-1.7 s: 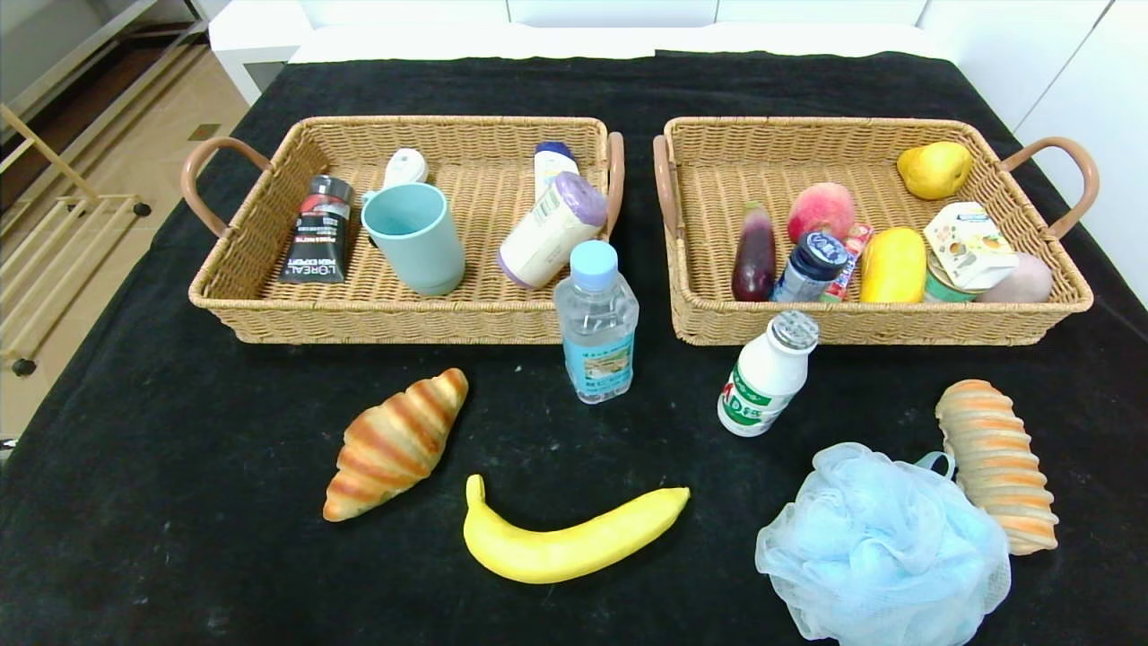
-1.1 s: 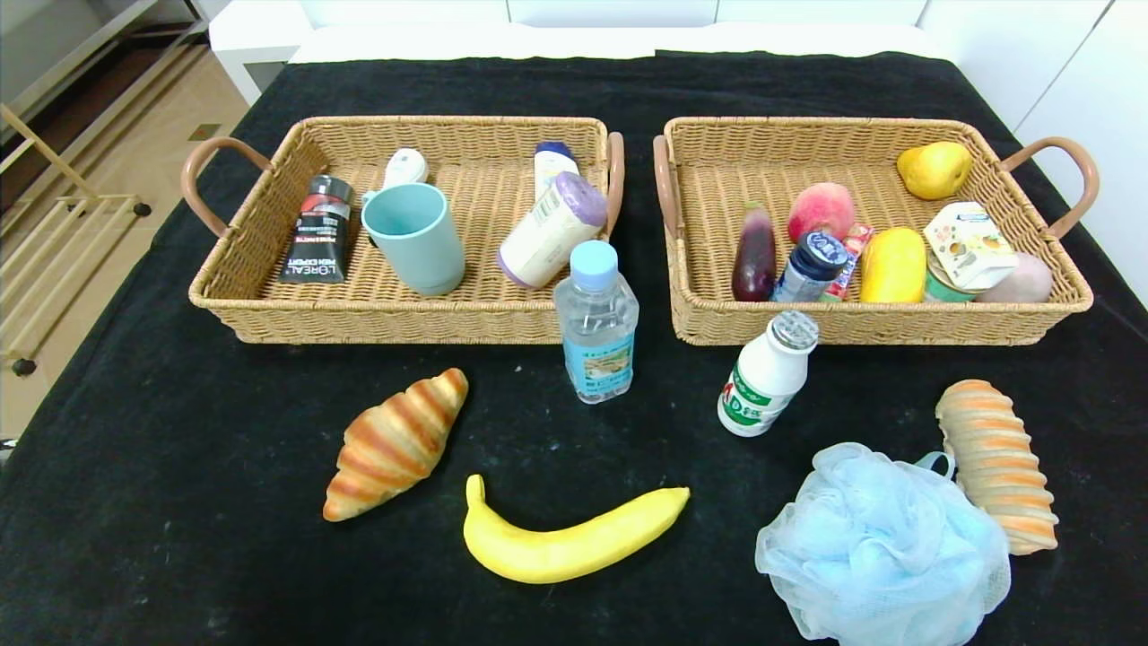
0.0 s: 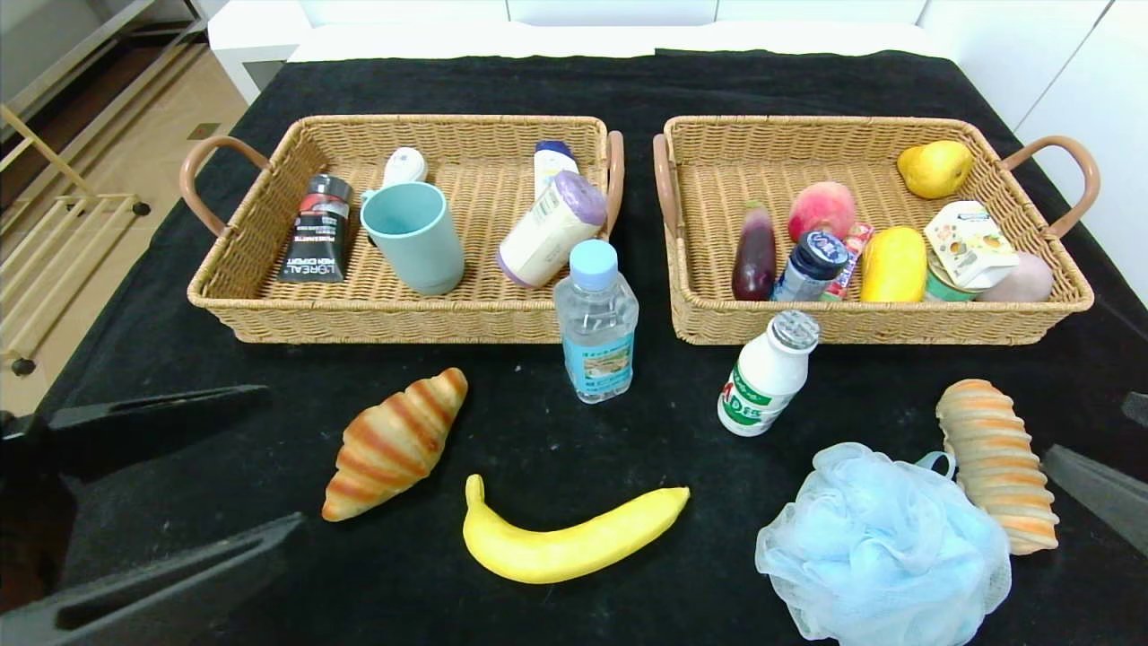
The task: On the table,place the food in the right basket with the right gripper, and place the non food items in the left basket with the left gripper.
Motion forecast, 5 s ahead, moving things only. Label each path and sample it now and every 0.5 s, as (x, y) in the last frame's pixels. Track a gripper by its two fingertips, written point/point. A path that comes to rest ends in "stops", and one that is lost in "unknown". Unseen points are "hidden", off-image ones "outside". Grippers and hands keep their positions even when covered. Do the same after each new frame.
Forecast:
left gripper: (269, 393)/(301, 520) (348, 369)/(409, 468) (327, 364)/(390, 464) (298, 359)/(362, 463) (288, 356)/(352, 460) (279, 353)/(342, 457) (274, 353)/(337, 457) (274, 354)/(337, 458) (274, 356)/(338, 461) stops
right gripper: (1048, 456)/(1128, 400) (920, 439)/(1012, 390) (952, 428)/(1060, 391) (996, 417)/(1119, 393) (978, 425)/(1084, 406) (954, 435)/(1042, 420) (946, 445)/(1022, 432) (950, 454)/(1022, 440) (954, 461)/(1021, 447) (958, 464)/(1017, 452) (958, 470)/(1015, 458)

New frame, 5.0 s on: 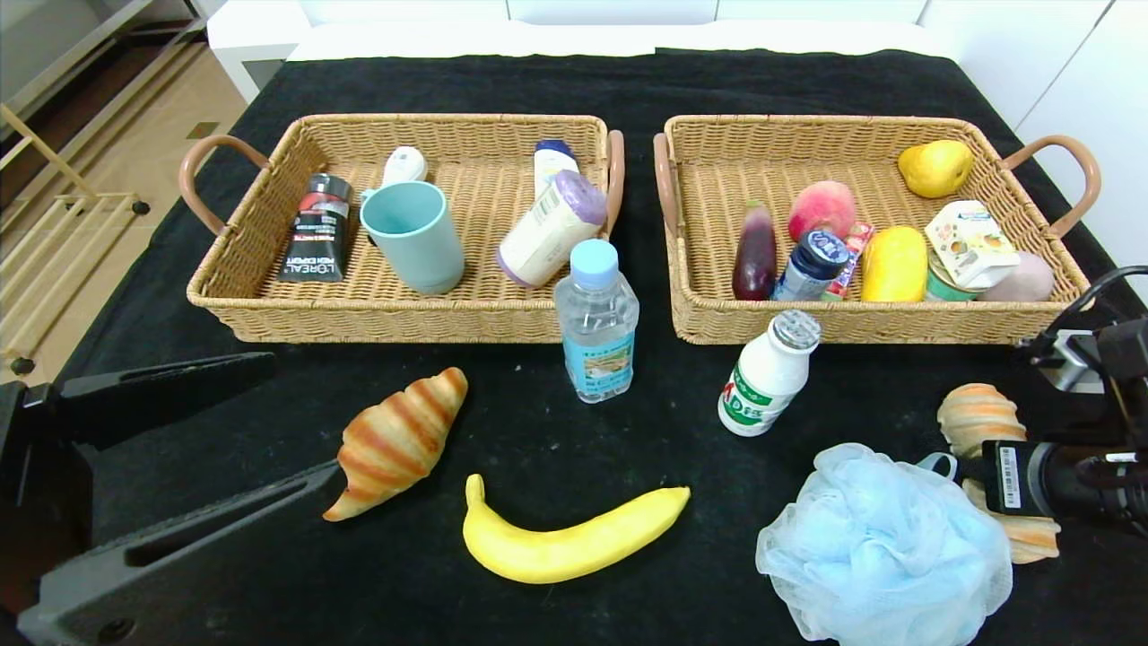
striped bread roll: (997, 474) (1030, 449) (1042, 379) (994, 276) (934, 216) (885, 190) (866, 198) (863, 224) (864, 237) stops
right gripper: (958, 470)/(1015, 458) (993, 443)/(1049, 434) (1005, 375)/(1060, 370) (962, 276)/(1013, 273) (904, 219)/(953, 215) (855, 195)/(903, 191) (828, 192)/(899, 183) (827, 196)/(910, 185) (857, 229)/(948, 213) (908, 333)/(1006, 301) (903, 414)/(998, 361)

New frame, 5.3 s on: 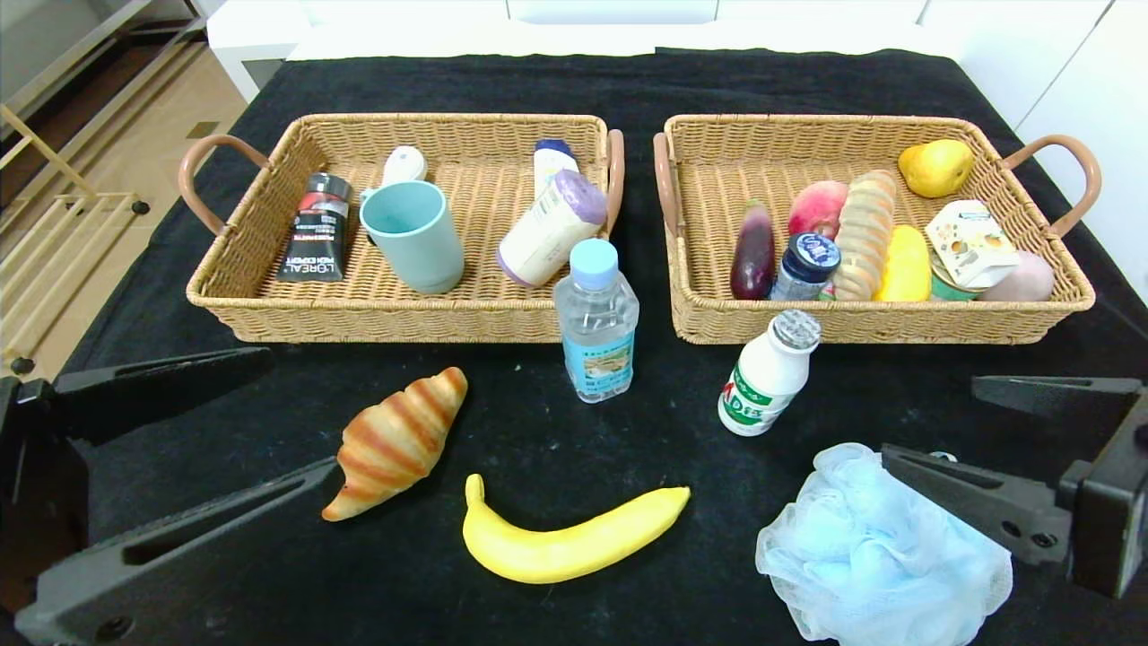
white milk drink bottle: (766, 375) (766, 375) (766, 375) (766, 375) (766, 375) (766, 375) (766, 375) (766, 375) (767, 371) (787, 357) (816, 285)
right gripper: (883, 456)/(972, 386) (824, 440)/(918, 373) (766, 424)/(865, 361) (732, 404)/(833, 348) (718, 388)/(821, 340) (710, 383)/(814, 338) (715, 377)/(807, 341) (728, 371)/(799, 346) (729, 368)/(800, 345) (747, 354)/(821, 333) (771, 283)/(847, 268)

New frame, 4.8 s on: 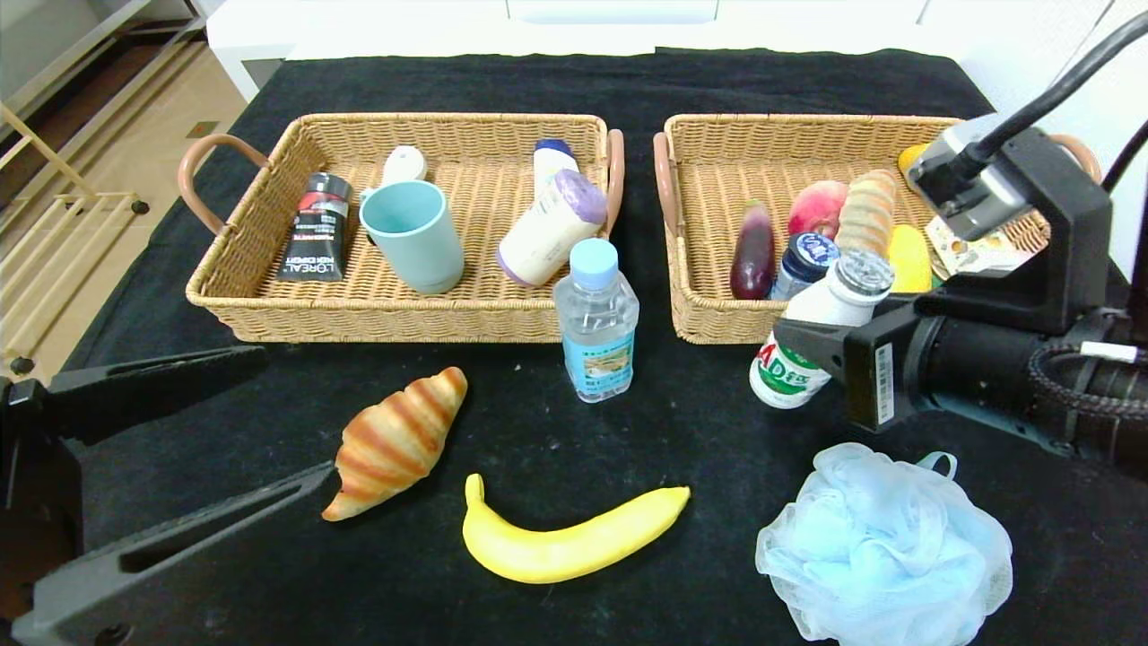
white milk drink bottle: (818, 330) (811, 221) (757, 165) (737, 158) (738, 170) (731, 188) stops
right gripper: (775, 328)/(850, 310) (763, 218)/(839, 208) (716, 160)/(786, 151) (704, 151)/(762, 142) (707, 162)/(763, 152) (702, 164)/(771, 149) (697, 165)/(777, 147) (723, 175)/(808, 157) (732, 241)/(826, 218) (672, 320)/(787, 274) (578, 368)/(695, 314)

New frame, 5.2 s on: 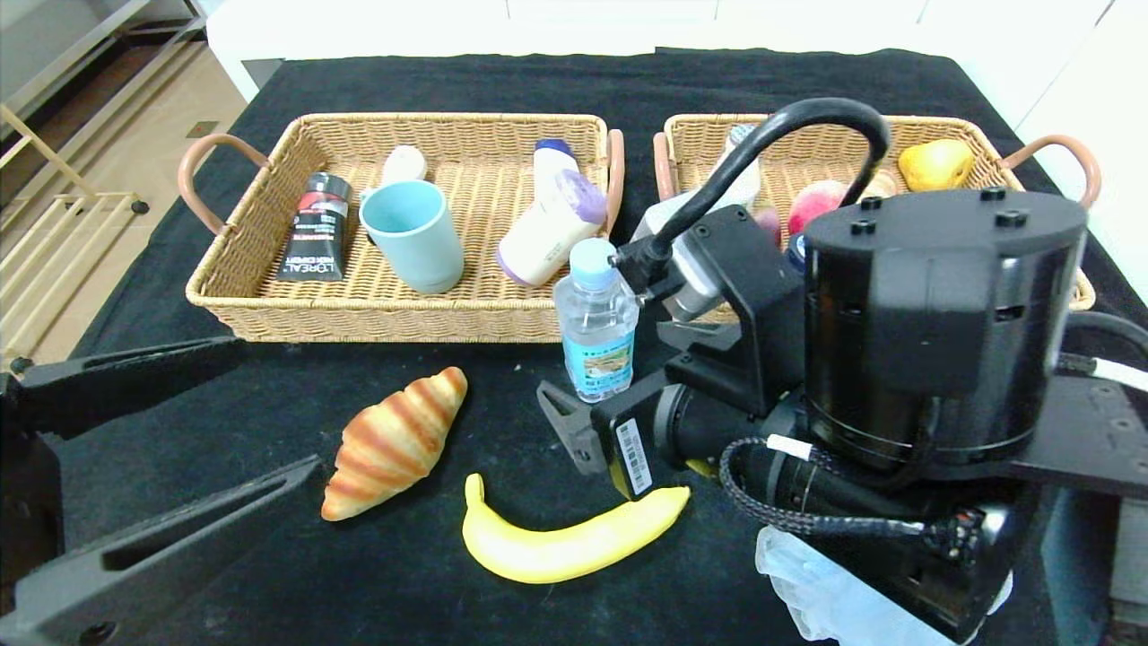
clear water bottle with blue cap: (597, 327) (597, 327) (597, 327) (597, 327) (599, 325) (606, 321) (606, 321) (634, 267) (697, 191) (768, 148) (839, 105)
left gripper: (246, 345)/(319, 463) (245, 342)/(316, 462) (246, 343)/(318, 463) (252, 348)/(322, 465) (255, 350)/(326, 465) (257, 350)/(328, 467) (262, 352)/(332, 467) (265, 354)/(338, 469) (271, 358)/(347, 473) (276, 361)/(353, 476) (280, 364)/(359, 478)
right gripper: (540, 388)/(658, 330) (534, 363)/(642, 313) (536, 339)/(637, 294) (540, 326)/(635, 286) (549, 316)/(633, 287) (565, 318)/(637, 293) (565, 318)/(637, 293) (588, 267)/(669, 244) (648, 192)/(736, 173) (722, 144)/(805, 131) (796, 95)/(873, 88)

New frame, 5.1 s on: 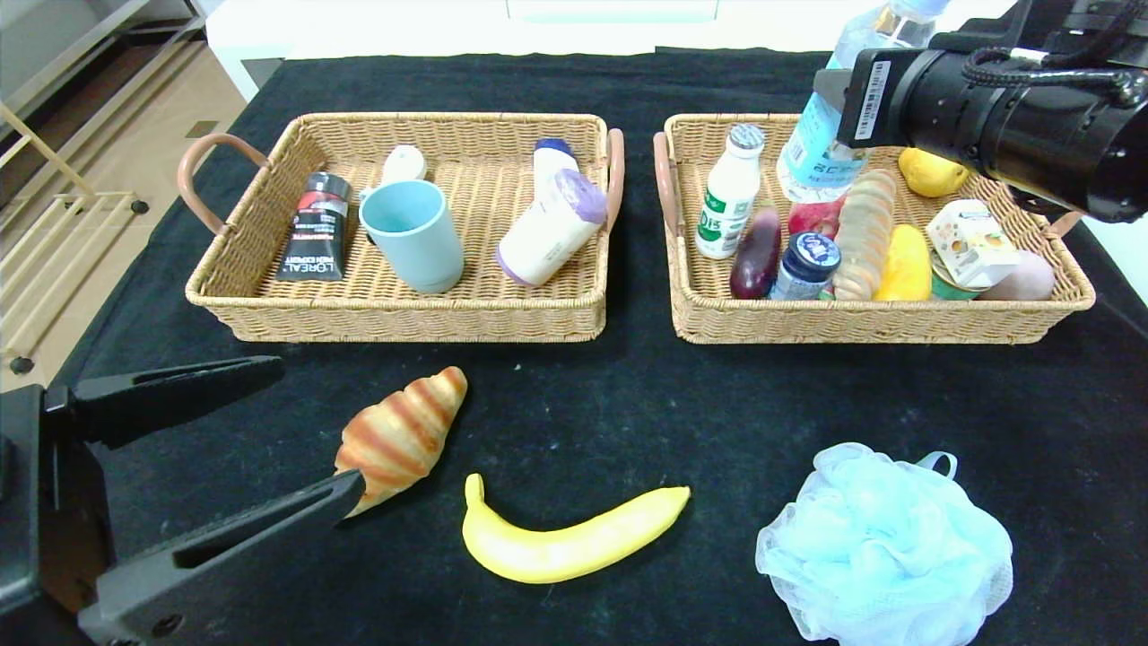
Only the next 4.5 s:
clear water bottle with blue cap: (857, 93) (851, 103) (837, 115) (822, 138) (819, 163) (795, 176) (774, 174) stops
light blue bath pouf: (883, 547) (883, 547) (883, 547) (883, 547) (883, 547) (883, 547) (883, 547) (883, 547) (876, 556) (866, 569)
right gripper: (816, 83)/(892, 77) (811, 96)/(883, 89) (798, 107)/(869, 99) (787, 123)/(865, 111) (796, 150)/(883, 135) (836, 208)/(927, 189) (897, 289)/(988, 265) (917, 375)/(1012, 346) (885, 456)/(988, 421) (838, 529)/(951, 488)

